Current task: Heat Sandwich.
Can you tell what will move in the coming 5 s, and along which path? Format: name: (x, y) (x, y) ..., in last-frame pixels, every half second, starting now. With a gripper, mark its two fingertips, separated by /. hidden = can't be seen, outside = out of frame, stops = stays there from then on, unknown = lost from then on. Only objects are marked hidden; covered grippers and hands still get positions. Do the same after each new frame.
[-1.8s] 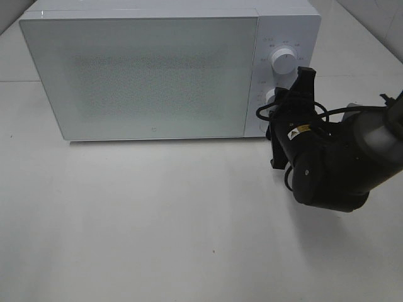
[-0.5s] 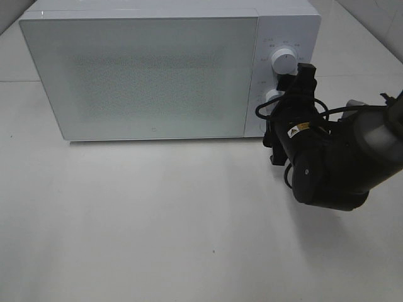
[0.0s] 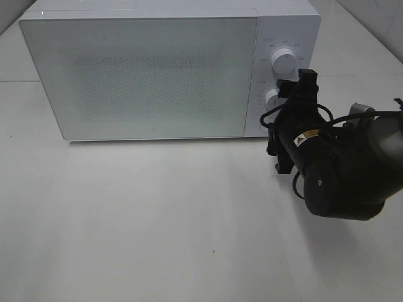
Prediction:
black robot gripper: (278, 82)/(269, 148) (284, 91)/(278, 138) (258, 106)/(266, 110) (273, 117)/(291, 96) (317, 118)/(340, 101) outside outside outside outside outside (393, 70)/(398, 57)

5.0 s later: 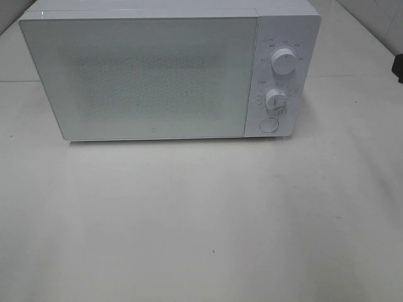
black robot gripper: (393, 70)/(398, 57) (359, 130)/(364, 103) (300, 162)/(311, 135) (269, 169)/(282, 141) (282, 149)/(291, 130) (308, 181)/(307, 132) (305, 155)/(302, 140) (281, 135)/(280, 126) (272, 129)/(272, 121) (269, 128)/(269, 121) (268, 127)/(268, 121)

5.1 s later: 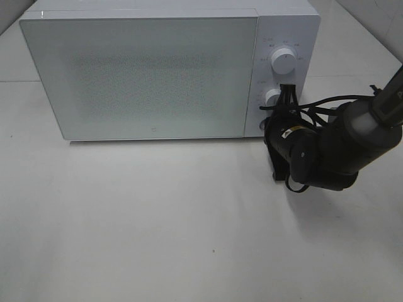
white microwave door: (146, 78) (126, 115) (94, 139) (87, 143) stops
black robot gripper: (268, 127)/(268, 121) (266, 126)/(267, 120) (266, 126)/(267, 120) (266, 126)/(267, 120) (275, 122)/(275, 116) (279, 133)/(281, 128) (280, 167)/(271, 135) (303, 168)/(308, 148) (338, 176)/(337, 164) (334, 172)/(349, 151) (322, 189)/(339, 164)

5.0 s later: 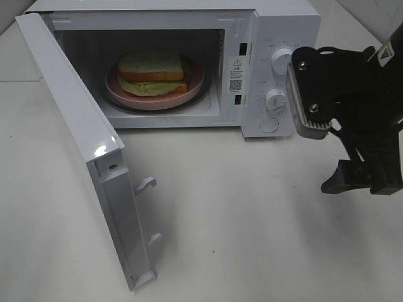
pink plate with sandwich: (154, 81) (154, 81) (154, 81) (154, 81) (154, 81) (154, 81) (157, 81) (164, 80) (165, 81) (162, 82) (158, 85)
black robot gripper: (322, 189)/(339, 164) (265, 148)/(278, 125) (216, 123)/(225, 103) (188, 121)/(195, 102) (169, 119)/(174, 100) (166, 117)/(170, 98) (169, 108)/(171, 99) (174, 108)/(176, 99) (175, 108)/(177, 99) (179, 106)/(179, 96) (189, 98)/(186, 88)

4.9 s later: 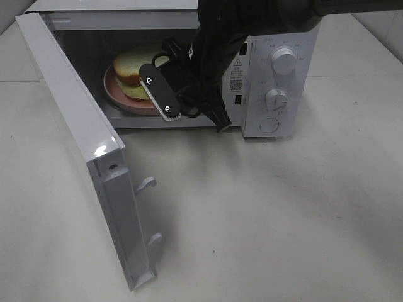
pink plate with sandwich: (156, 82) (170, 97) (190, 108) (218, 118) (255, 132) (310, 134) (368, 129) (402, 120) (402, 120) hidden (402, 132)
black robot gripper: (184, 96)/(181, 86) (208, 107)/(203, 96) (238, 118)/(232, 105) (274, 130)/(270, 115) (321, 149)/(319, 131) (381, 160)/(382, 141) outside outside outside outside (402, 156)/(402, 141)

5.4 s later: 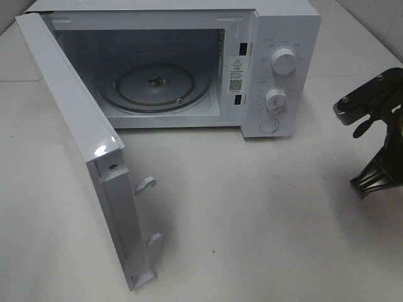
black robot gripper: (402, 170)/(402, 156) (397, 180)/(400, 167) (387, 190)/(395, 177) (384, 195)/(393, 182) (378, 200)/(393, 180) (362, 186)/(382, 161) outside outside outside outside outside

